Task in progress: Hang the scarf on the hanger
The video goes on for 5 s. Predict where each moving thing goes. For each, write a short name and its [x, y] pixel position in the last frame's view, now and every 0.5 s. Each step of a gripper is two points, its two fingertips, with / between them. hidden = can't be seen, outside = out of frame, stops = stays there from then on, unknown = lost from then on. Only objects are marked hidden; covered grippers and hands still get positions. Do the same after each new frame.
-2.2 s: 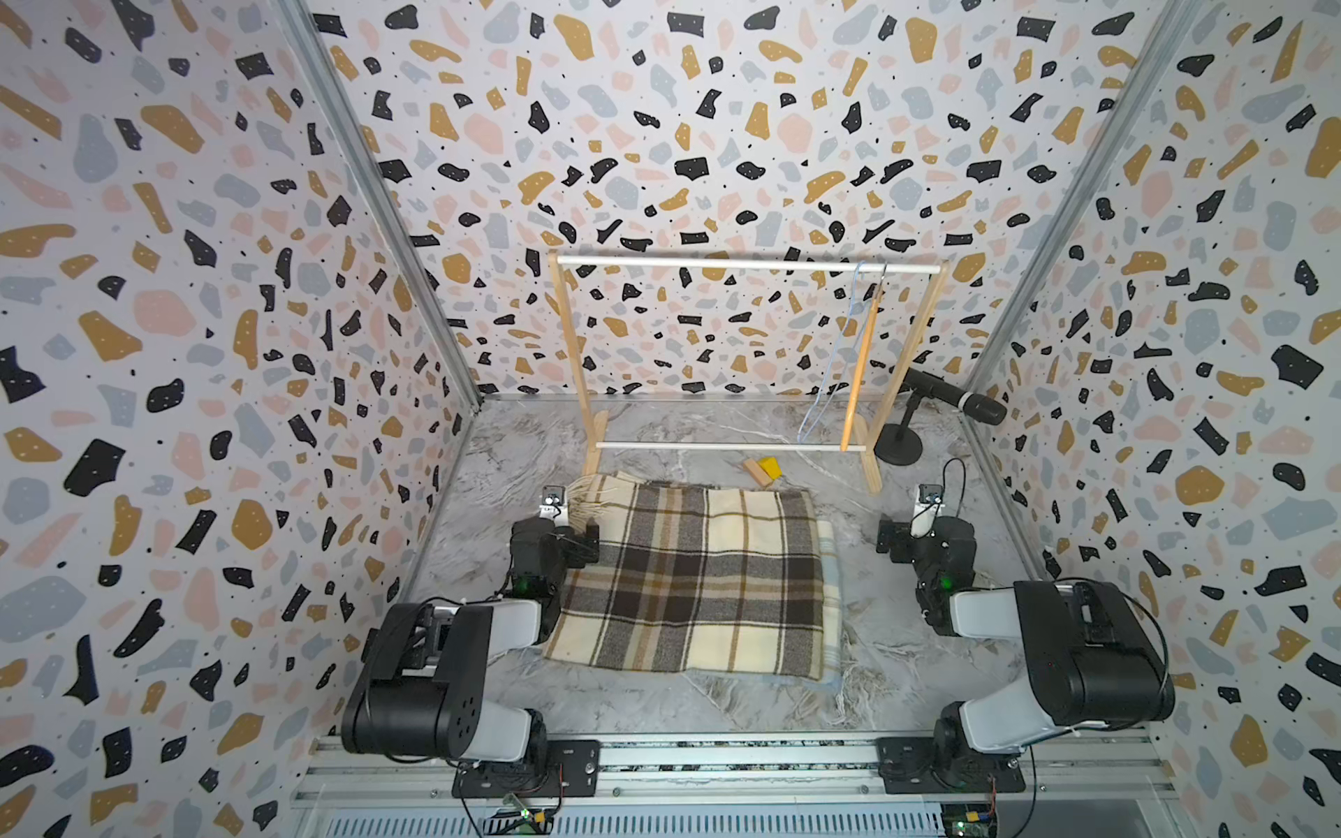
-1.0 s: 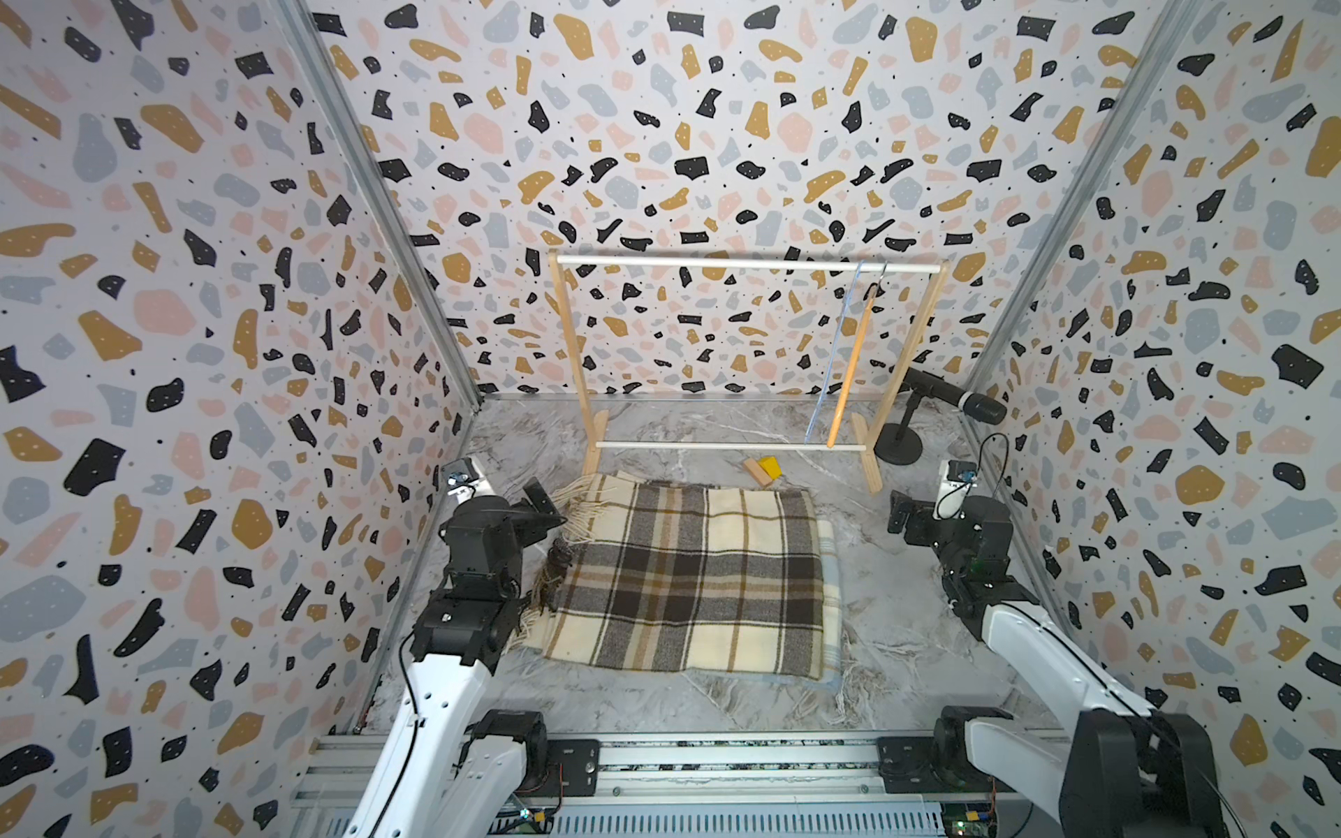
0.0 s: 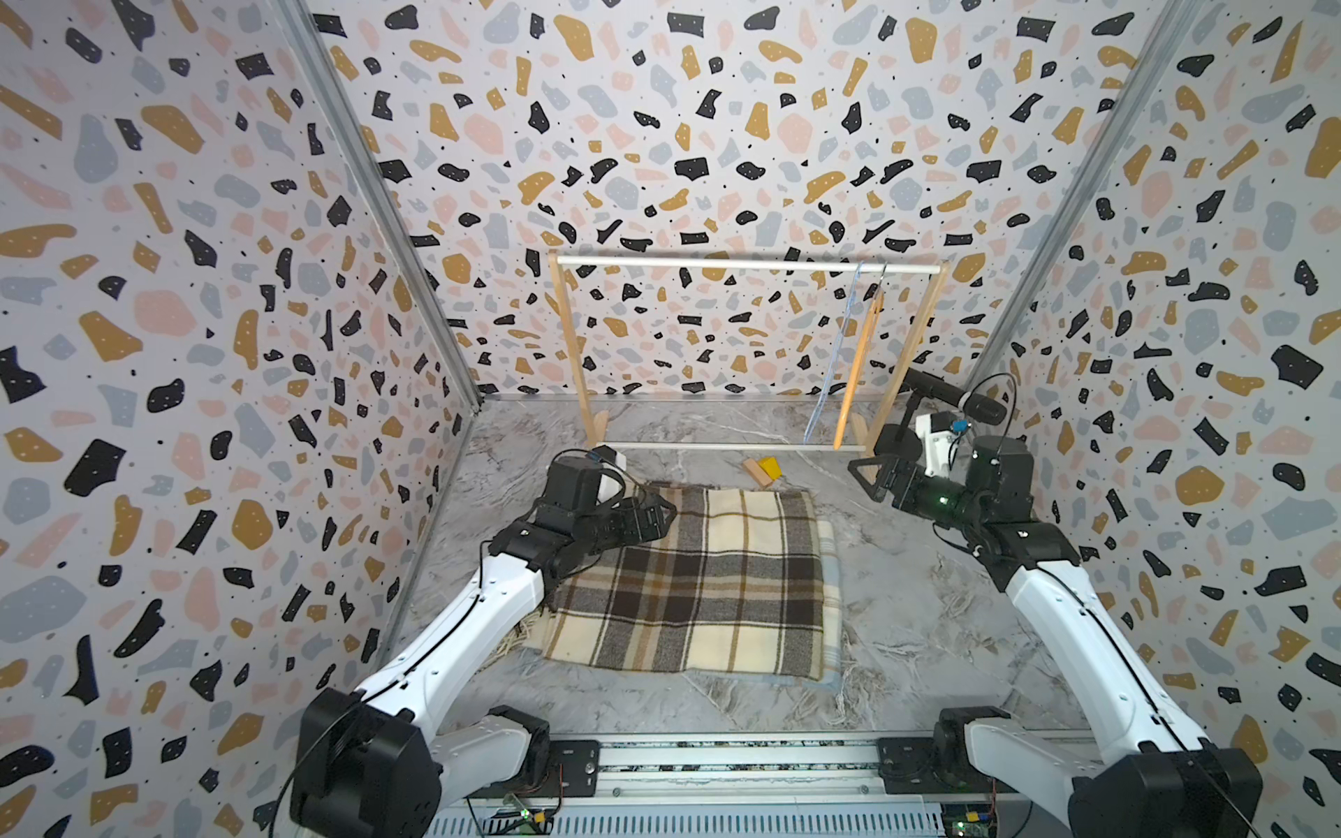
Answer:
light blue wire hanger: [830, 356] [826, 356] [826, 356] [825, 354] [824, 353] [812, 344] [789, 380] [747, 467] [716, 503] [722, 487] [681, 515]
left gripper: [668, 501]/[668, 530] [677, 511]/[675, 541] [679, 513]/[677, 541] [679, 514]/[677, 541] [679, 515]/[677, 542] [671, 510]/[669, 541] [652, 491]/[647, 529] [690, 471]/[682, 504] [712, 472]/[705, 494] [706, 482]/[703, 492] [639, 496]/[638, 504]
right gripper: [849, 465]/[872, 499] [851, 371]/[876, 406] [798, 356]/[817, 385] [804, 365]/[815, 387] [810, 374]/[814, 389] [802, 370]/[803, 381] [785, 418]/[789, 430] [768, 551]/[773, 562] [746, 590]/[752, 601] [738, 586]/[750, 608] [753, 569]/[777, 601]

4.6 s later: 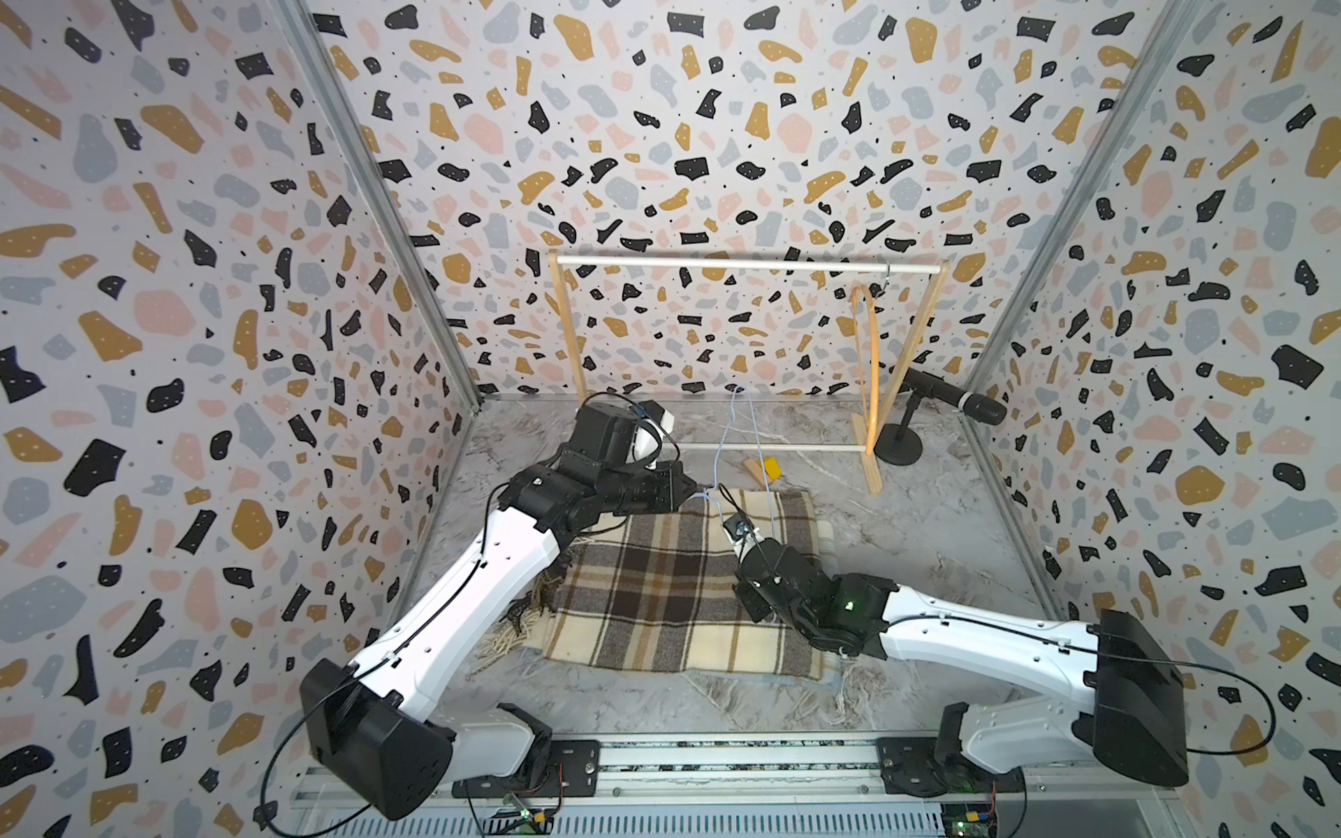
brown plaid scarf: [687, 578] [687, 578] [687, 578] [687, 578] [688, 578] [704, 582] [717, 585] [689, 588] [663, 591] stops
light blue wire hanger: [725, 482] [670, 524] [661, 553] [656, 570] [658, 569] [680, 574] [702, 578] [707, 574] [711, 572] stops
light blue plaid scarf: [708, 587] [708, 587] [708, 587] [708, 587] [709, 587] [723, 590] [738, 594] stops
left gripper: [704, 484]/[702, 492] [622, 499]/[622, 507] [617, 520]/[616, 528] [615, 531]/[613, 540] [619, 530]/[616, 538] [640, 535]/[638, 544] [659, 534]/[657, 543] [668, 528]/[665, 536] [683, 525]/[681, 533] stops
right gripper: [738, 585]/[750, 610] [756, 566]/[784, 599] [793, 562]/[810, 593] [813, 563]/[825, 590] [812, 576]/[821, 593] [829, 588]/[833, 596] [829, 568]/[832, 576] [763, 559]/[765, 567] [709, 569]/[711, 577] [711, 570]/[716, 583] [729, 563]/[740, 584]

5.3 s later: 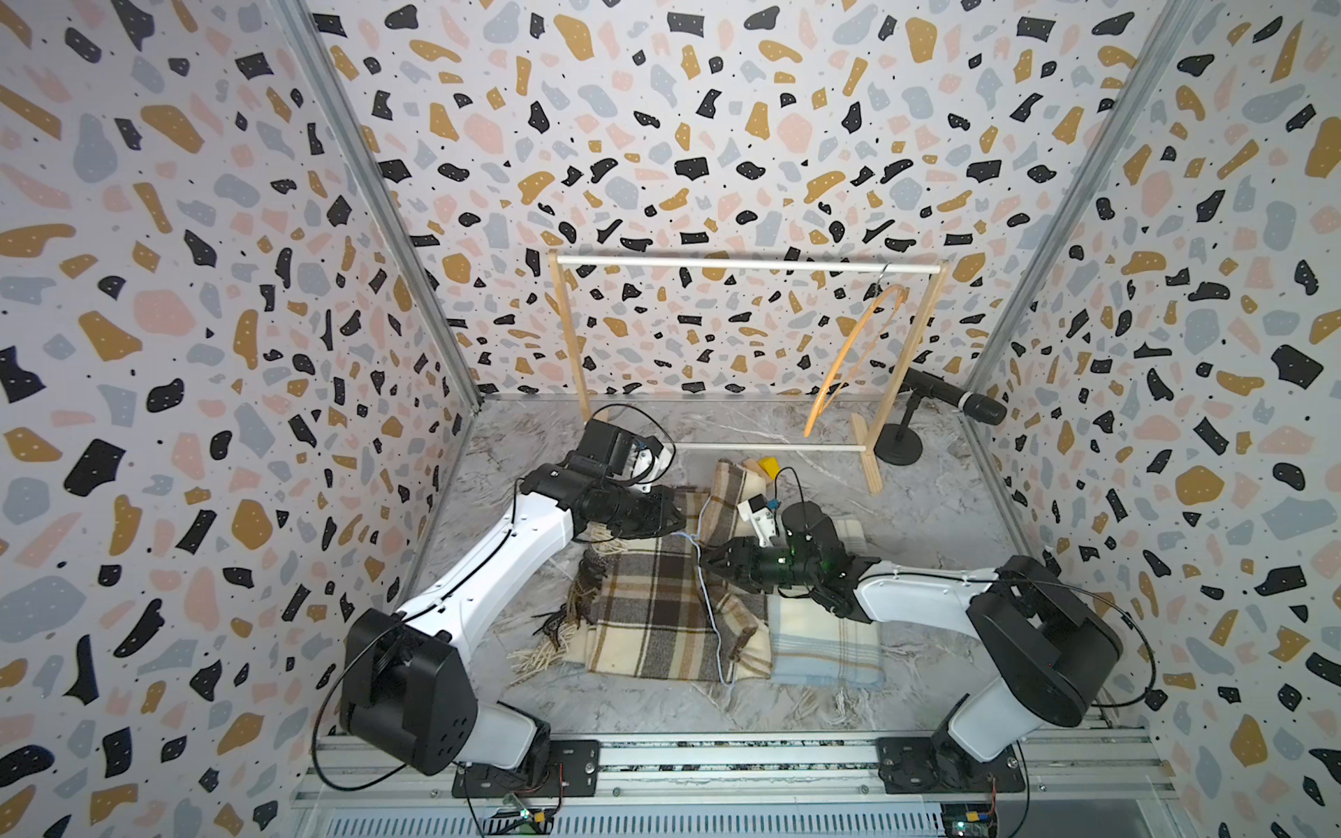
brown plaid scarf: [664, 589] [664, 589] [664, 589] [664, 589] [664, 589] [662, 587] [653, 583] [641, 578] [641, 570] [639, 564] [639, 553]
light blue wire hanger: [717, 570] [718, 570] [725, 572] [731, 574] [731, 574] [731, 574] [732, 576] [733, 578] [733, 572] [731, 561] [725, 543]
left gripper: [685, 520]/[683, 528] [684, 511]/[681, 524] [681, 510]/[677, 530] [695, 533]/[689, 553] [717, 546]/[712, 559] [699, 541]/[697, 549] [654, 533]/[652, 543] [603, 532]/[601, 543] [599, 528]/[597, 538] [593, 534]/[591, 543] [589, 538]/[587, 547]
right gripper: [704, 555]/[721, 578] [705, 557]/[711, 572] [719, 561]/[721, 571] [729, 564]/[731, 572] [729, 564]/[731, 572] [725, 561]/[727, 569] [728, 561]/[730, 569] [735, 564]/[738, 572] [740, 557]/[742, 566] [735, 545]/[738, 553] [725, 522]/[727, 530]

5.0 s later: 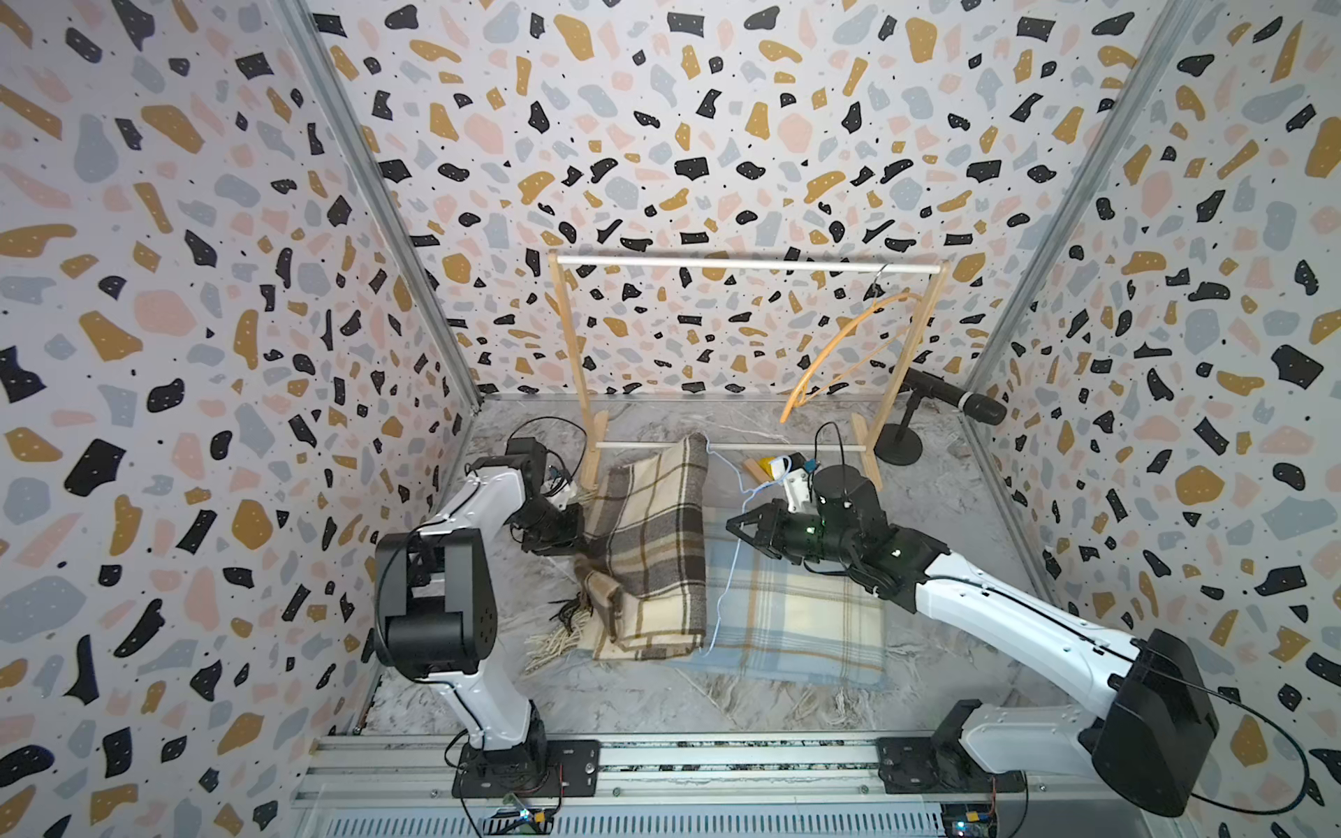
brown plaid scarf: [639, 553] [664, 545] [691, 513] [691, 513] [691, 516] [688, 504] [683, 483] [678, 461] [659, 453] stops
light blue wire hanger: [725, 543] [725, 511] [721, 465] [721, 465] [717, 464] [704, 445] [686, 414] [668, 383] [645, 359] [629, 346] [625, 344]
light blue plaid scarf: [744, 597] [780, 601] [782, 599] [782, 599] [782, 599] [782, 599] [782, 599] [782, 599] [765, 576] [752, 559] [752, 559]
left gripper: [589, 538]/[587, 547] [568, 473]/[572, 505] [652, 499]/[622, 543] [731, 511]/[712, 538] [733, 504]/[726, 515] [723, 475]/[720, 484] [710, 436]/[708, 445] [696, 397]/[696, 406] [682, 368]/[682, 377] [668, 350]/[669, 358] [662, 343]/[664, 351]
right gripper: [725, 522]/[727, 530] [717, 486]/[719, 494] [719, 444]/[721, 453] [719, 444]/[721, 453] [716, 440]/[718, 449] [735, 472]/[739, 486] [770, 528]/[775, 552] [804, 584]/[812, 617] [793, 567]/[800, 603] [773, 543]/[789, 578] [748, 542]/[749, 577]

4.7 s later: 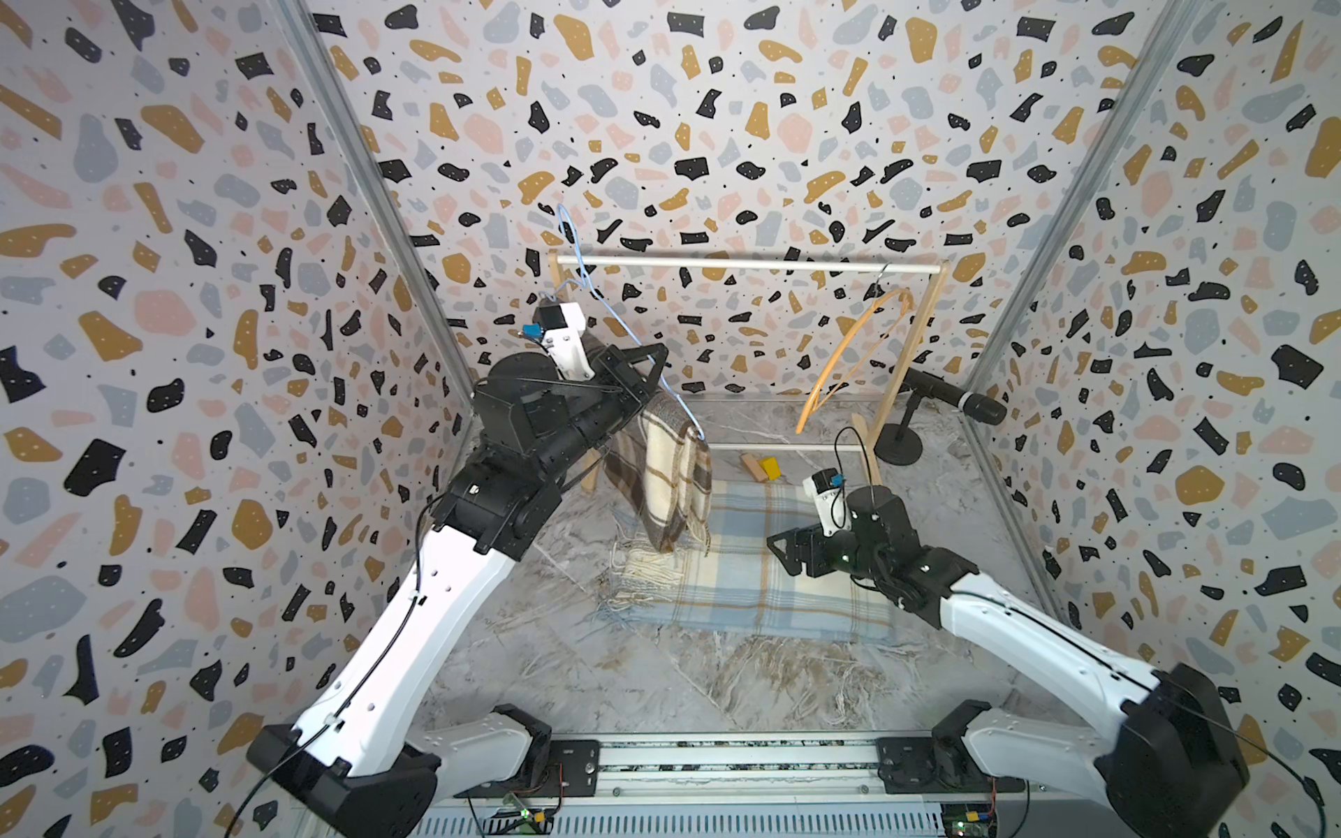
brown plaid scarf: [652, 446] [652, 446] [652, 446] [651, 446] [650, 446] [653, 458] [661, 471] [665, 475] [665, 469] [663, 472] [680, 488]
light blue wire hanger: [627, 346] [624, 344] [624, 344] [624, 344] [624, 344] [631, 356] [639, 374] [644, 380] [645, 378] [646, 379] [663, 391]
left gripper: [664, 348]/[666, 356] [660, 339]/[662, 348] [660, 339]/[662, 348] [660, 339]/[662, 348] [661, 340]/[663, 349] [667, 353]/[669, 361] [675, 370]/[677, 378] [679, 378]/[680, 386] [681, 376]/[681, 384] [683, 383]/[683, 392] [691, 405]/[691, 414]
right gripper: [767, 538]/[792, 574] [735, 545]/[721, 578] [690, 530]/[705, 568] [660, 521]/[692, 558] [662, 516]/[683, 541] [672, 524]/[679, 535] [683, 539]/[689, 549] [687, 545]/[694, 556] [689, 555]/[704, 577] [710, 576]/[739, 615] [764, 569]/[795, 614]

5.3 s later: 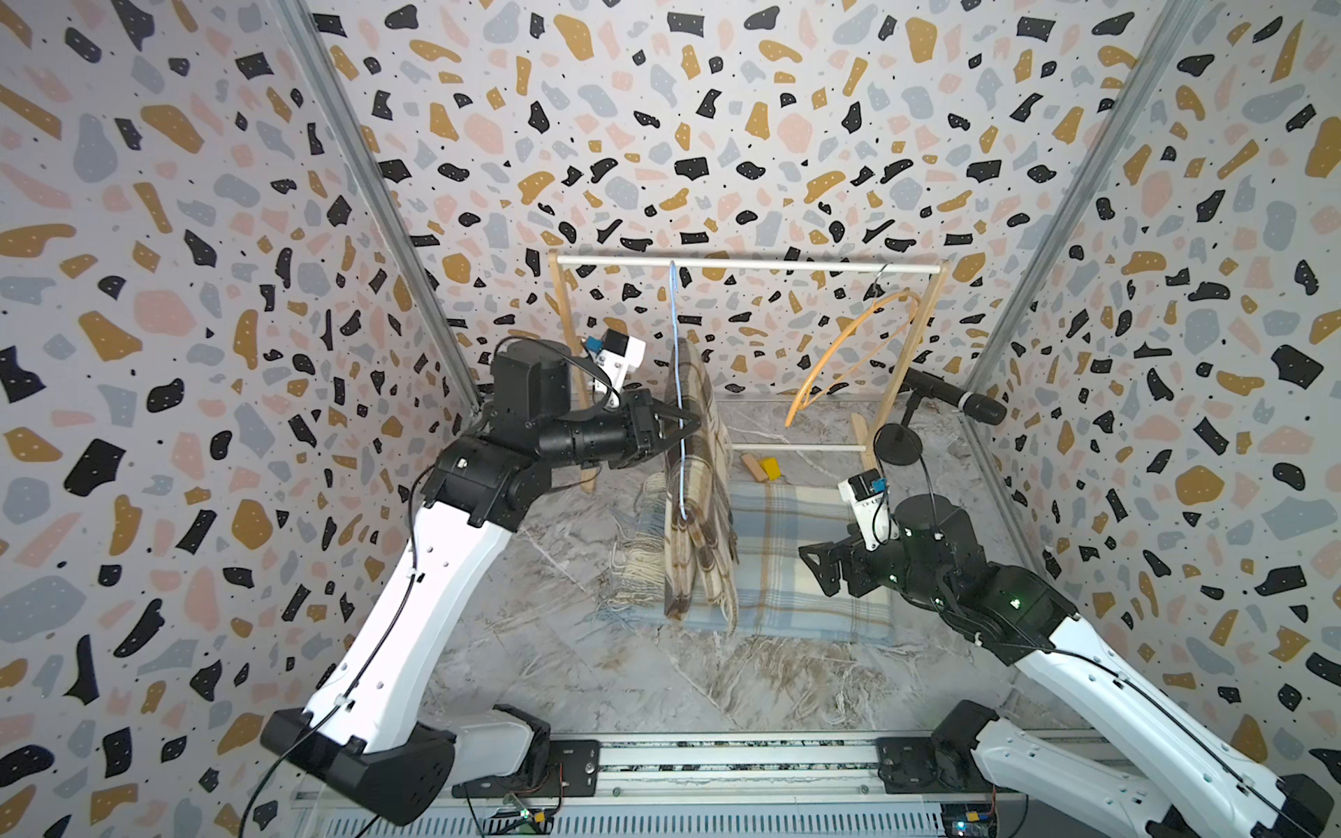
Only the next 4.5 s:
brown plaid scarf: [698, 494] [662, 457] [645, 450] [628, 443] [612, 438] stops
light blue wire hanger: [679, 398] [639, 352] [613, 357] [591, 361] stops
orange wooden hanger: [842, 348] [842, 348] [842, 348] [842, 348] [842, 348] [842, 348] [839, 344] [835, 341] [834, 352] [834, 389]
left gripper: [698, 417]/[698, 425] [660, 358]/[660, 367] [632, 361]/[632, 369] [602, 363]/[600, 374] [562, 367]/[553, 392] [570, 440]/[553, 478] [590, 456]/[570, 493] [610, 471]/[586, 509] [628, 480]/[604, 515] [665, 473]/[647, 505]
right gripper: [798, 549]/[828, 595] [798, 551]/[828, 593] [802, 547]/[830, 588] [807, 538]/[834, 578] [819, 507]/[844, 547] [813, 396]/[830, 434] [807, 380]/[822, 411] [801, 365]/[814, 388] [797, 377]/[808, 397] [793, 432]/[803, 450]

